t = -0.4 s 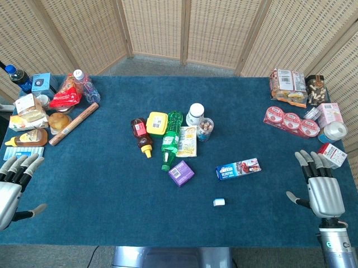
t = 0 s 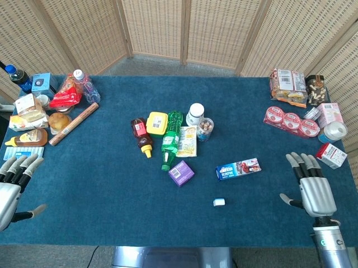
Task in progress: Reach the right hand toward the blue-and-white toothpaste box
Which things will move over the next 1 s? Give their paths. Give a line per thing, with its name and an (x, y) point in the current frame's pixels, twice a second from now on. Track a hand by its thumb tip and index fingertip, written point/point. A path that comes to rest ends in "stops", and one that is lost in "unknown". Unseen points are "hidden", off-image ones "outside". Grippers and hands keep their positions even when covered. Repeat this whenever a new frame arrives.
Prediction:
left robot hand: (45, 206)/(42, 159) (42, 203)/(37, 156) (40, 202)/(35, 155)
right robot hand: (281, 195)/(288, 156) (251, 191)/(246, 154) (238, 184)/(232, 150)

